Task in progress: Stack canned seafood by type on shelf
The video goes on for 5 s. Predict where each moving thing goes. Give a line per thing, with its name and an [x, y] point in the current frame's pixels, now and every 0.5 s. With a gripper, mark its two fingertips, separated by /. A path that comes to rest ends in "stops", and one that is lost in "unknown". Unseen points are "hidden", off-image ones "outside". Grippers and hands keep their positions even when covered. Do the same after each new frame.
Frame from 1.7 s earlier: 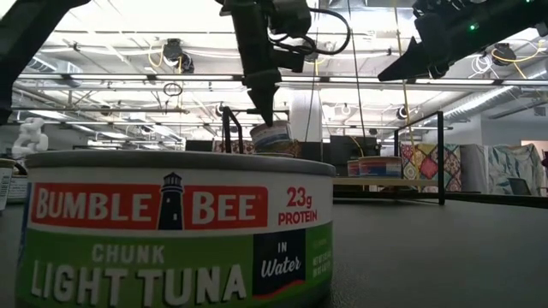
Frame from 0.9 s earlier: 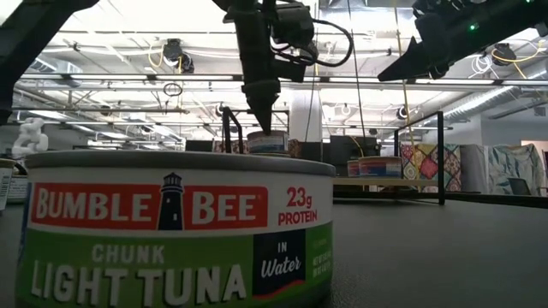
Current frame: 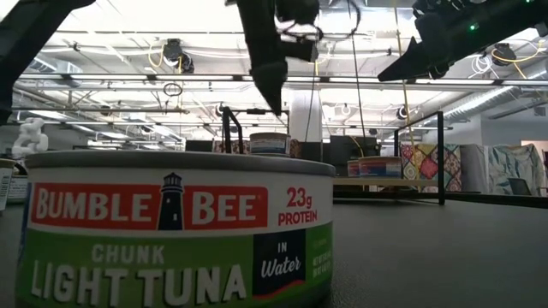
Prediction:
blue and white tuna can: [0, 186] [0, 186] [0, 186] [0, 186] [0, 186] [0, 186] [0, 186] [0, 186] hidden hidden [78, 158]
left gripper: [279, 116]/[276, 114] [215, 83]/[220, 67] [151, 49]/[164, 21] [78, 53]/[107, 28] [36, 53]/[73, 30] outside outside outside outside outside [93, 133]/[98, 127]
right gripper: [380, 80]/[378, 76] [363, 62]/[361, 56] [346, 43]/[343, 36] [359, 41]/[355, 33] [370, 38]/[365, 30] [368, 53]/[364, 44] [370, 76]/[366, 68] [377, 92]/[372, 84] [376, 92]/[372, 84] [376, 92]/[372, 84] [389, 105]/[383, 99]

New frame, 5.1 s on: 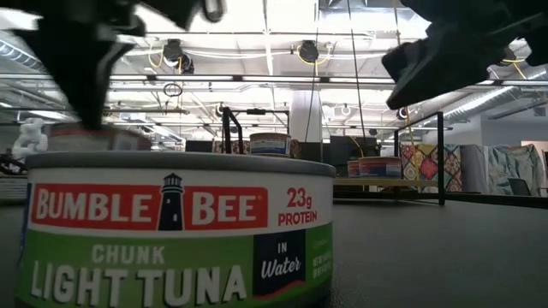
blue and white tuna can: [97, 153] [230, 118] [332, 108] [357, 121] [371, 134] [371, 143] [366, 146] [365, 148] stops
left gripper: [93, 133]/[98, 127] [226, 89]/[229, 85] [328, 87]/[330, 84] [352, 107]/[351, 103] [367, 123]/[364, 120] [368, 134]/[364, 131] [361, 123]/[355, 120] [352, 95]/[346, 91] [330, 69]/[325, 66] [262, 53]/[257, 53] [225, 73]/[220, 75]
right gripper: [392, 109]/[386, 103] [415, 113]/[410, 108] [425, 124]/[419, 120] [430, 133]/[425, 128] [434, 134]/[429, 130] [436, 130]/[432, 126] [429, 121]/[425, 117] [415, 106]/[411, 103] [399, 97]/[396, 94] [376, 111]/[372, 108] [368, 133]/[365, 130]

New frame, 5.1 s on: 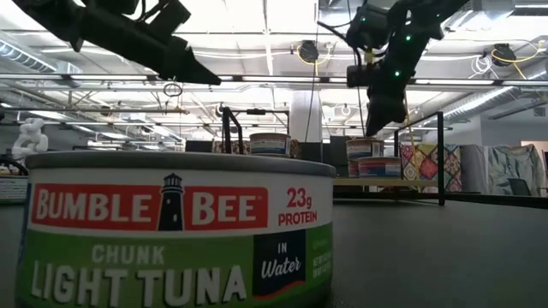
left gripper: [222, 82]/[218, 84] [222, 80]/[218, 82] [222, 80]/[218, 82] [222, 80]/[218, 82] [222, 80]/[218, 82] [222, 80]/[218, 82] [222, 80]/[218, 82] [222, 80]/[218, 82] [222, 80]/[218, 82] [217, 77]/[213, 79] [174, 67]/[164, 73]
right gripper: [369, 138]/[366, 135] [372, 146]/[368, 143] [372, 147]/[369, 144] [372, 146]/[369, 143] [369, 146]/[366, 142] [366, 147]/[363, 143] [366, 149]/[363, 145] [367, 147]/[365, 144] [364, 142]/[362, 139] [352, 121]/[348, 118] [344, 115]/[340, 111]

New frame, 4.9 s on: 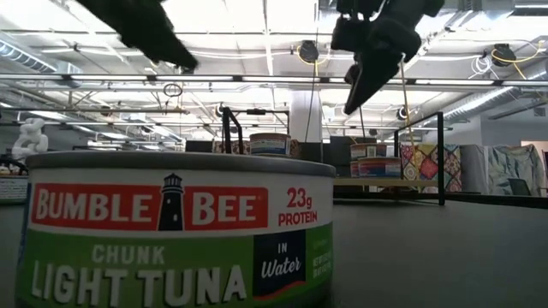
pink salmon can: hidden hidden hidden hidden hidden hidden [17, 72] [153, 128] [235, 159] [247, 159] [241, 161]
left gripper: [197, 66]/[189, 72] [82, 72]/[65, 76] [63, 103]/[56, 105] outside outside outside [13, 35]/[23, 39] [140, 111]/[137, 110] [218, 151]/[205, 148] [231, 150]/[210, 146] [214, 139]/[178, 133]
right gripper: [348, 115]/[343, 111] [330, 115]/[325, 110] [329, 110]/[324, 104] [330, 110]/[325, 105] [331, 112]/[326, 106] [332, 113]/[328, 108] [343, 118]/[337, 113] [345, 119]/[339, 114] [341, 117]/[336, 112] [331, 115]/[319, 110] [295, 129]/[277, 116]

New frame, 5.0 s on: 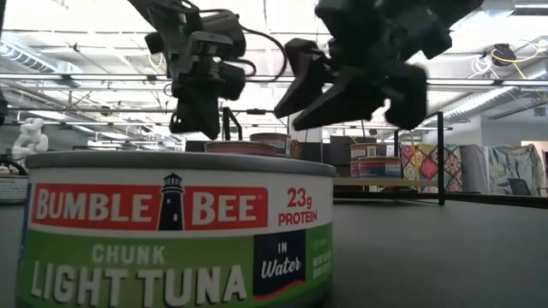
pink salmon can: [241, 161] [240, 161] [247, 161] [244, 145] [286, 110] [352, 127] [370, 145] [375, 148] stops
left gripper: [214, 139]/[178, 133] [230, 92]/[211, 90] [241, 62]/[233, 65] [241, 62]/[233, 66] [223, 54]/[218, 58] [223, 56]/[218, 60] [223, 56]/[218, 61] [223, 56]/[218, 61] [223, 56]/[218, 61] [222, 58]/[217, 63] [220, 62]/[215, 67]
right gripper: [295, 129]/[277, 116] [278, 148]/[266, 135] [267, 152]/[262, 145] [259, 139]/[253, 131] [300, 96]/[295, 91] [358, 114]/[354, 110] [374, 136]/[370, 132] [379, 140]/[375, 135] [382, 141]/[377, 136] [381, 136]/[376, 132] [378, 127]/[373, 123]

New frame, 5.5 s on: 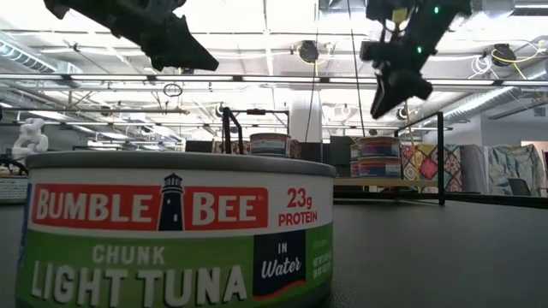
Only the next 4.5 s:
green and white tuna can: hidden hidden hidden hidden hidden hidden [316, 123] [337, 117] [334, 147] [326, 155]
left gripper: [218, 65]/[213, 70] [221, 104]/[207, 106] [224, 144]/[202, 142] [225, 176]/[198, 172] [217, 177]/[202, 174] [214, 178]/[204, 175] [310, 115]/[305, 111] [336, 111]/[331, 109] [335, 140]/[330, 137] [327, 147]/[323, 145]
right gripper: [375, 119]/[371, 114] [367, 111]/[363, 106] [360, 103]/[354, 98] [354, 97]/[348, 92] [354, 97]/[348, 92] [355, 98]/[349, 93] [371, 85]/[366, 80] [383, 86]/[378, 82] [386, 91]/[382, 87] [385, 92]/[381, 87]

